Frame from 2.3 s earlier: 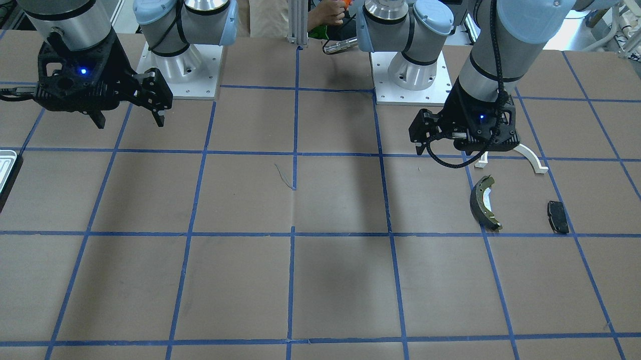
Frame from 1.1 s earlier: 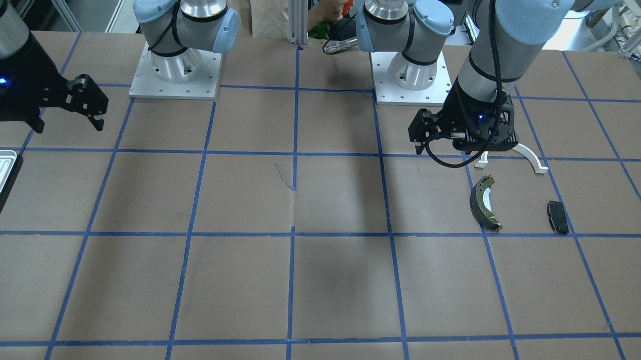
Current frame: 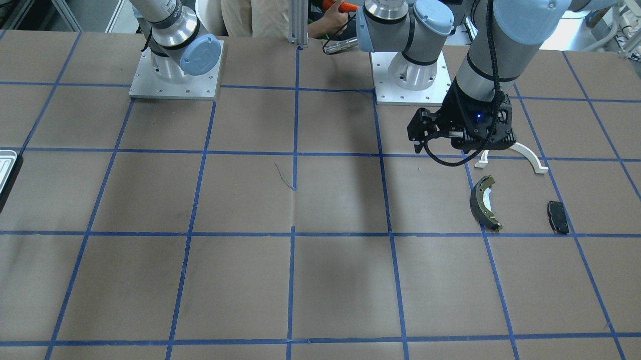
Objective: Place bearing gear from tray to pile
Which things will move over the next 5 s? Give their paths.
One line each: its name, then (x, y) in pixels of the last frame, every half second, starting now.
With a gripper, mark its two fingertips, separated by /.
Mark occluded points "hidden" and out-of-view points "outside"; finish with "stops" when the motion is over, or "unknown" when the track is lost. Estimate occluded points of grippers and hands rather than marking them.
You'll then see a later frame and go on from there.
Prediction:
robot's right gripper: outside outside outside outside outside outside outside outside (23, 223)/(12, 224) (170, 237)/(159, 236) (293, 215)/(284, 215)

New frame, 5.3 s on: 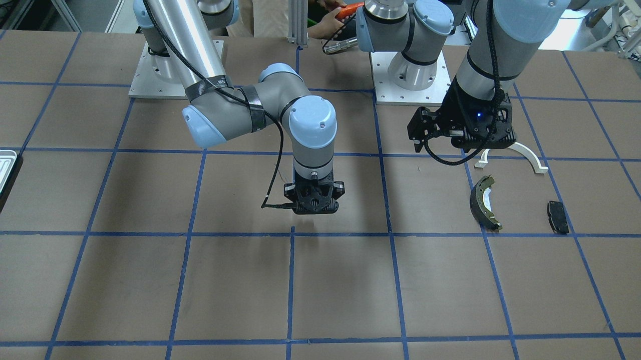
robot's left gripper: (463, 151)/(420, 151) (461, 157)/(418, 157) (423, 180)/(383, 179) (365, 199)/(328, 196) (348, 215)/(314, 211) (338, 222)/(311, 219) (335, 223)/(311, 220) (329, 223)/(320, 222) (376, 235)/(366, 234) (465, 230)/(455, 229) (523, 214)/(514, 214)
robot's right gripper: (318, 208)/(309, 208) (291, 220)/(257, 218) (144, 233)/(99, 234) (14, 215)/outside outside outside outside outside outside outside outside

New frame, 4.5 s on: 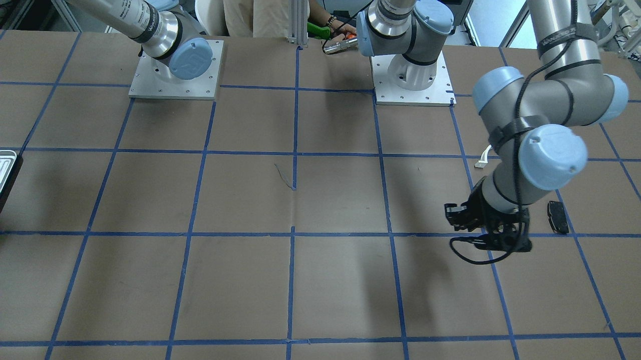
robot's left gripper: (468, 229)/(458, 229) (524, 213)/(514, 214) (524, 206)/(516, 206) (517, 206)/(509, 206) (515, 206)/(507, 207) (532, 205)/(504, 207) (538, 211)/(502, 214) (449, 217)/(408, 217) (374, 218)/(335, 213) (346, 224)/(311, 217) (333, 229)/(301, 222)
robot's right gripper: outside outside (50, 239)/(39, 239) (223, 234)/(214, 233) (311, 216)/(303, 215) (312, 226)/(288, 224) (200, 218)/(154, 219) (143, 154)/(89, 153) (147, 145)/(92, 144) (152, 146)/(96, 148) (163, 148)/(109, 148)

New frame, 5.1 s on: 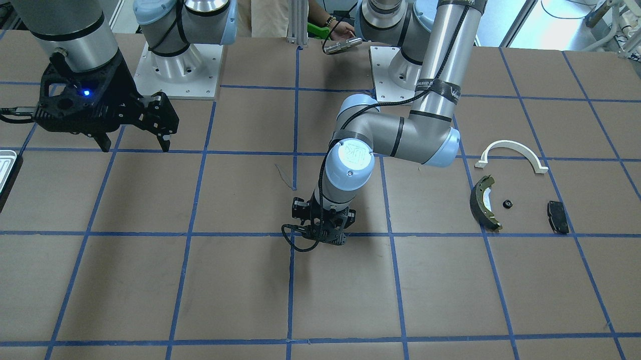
robot's left gripper: (331, 229)/(302, 222) (326, 230)/(305, 225) (325, 229)/(307, 225) (321, 229)/(313, 227) (352, 237)/(343, 236) (457, 242)/(447, 241) (550, 219)/(541, 218) (545, 204)/(537, 203) (532, 202)/(525, 202) (527, 201)/(520, 201) (522, 201)/(515, 201)

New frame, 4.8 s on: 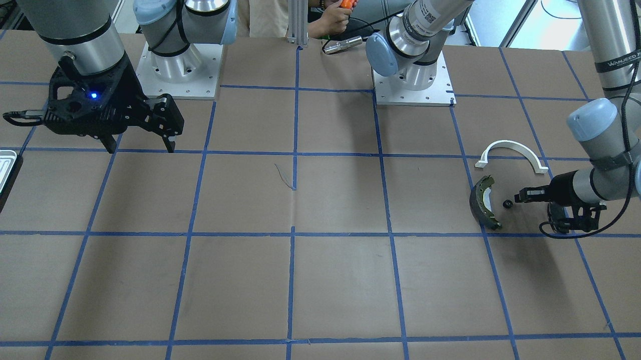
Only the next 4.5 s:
robot's left gripper: (523, 201)/(516, 201) (521, 202)/(514, 202) (521, 202)/(514, 201) (526, 202)/(516, 202) (550, 201)/(527, 201) (560, 202)/(517, 201) (511, 184)/(462, 180) (472, 165)/(424, 160) (465, 150)/(418, 144) (469, 146)/(422, 141)

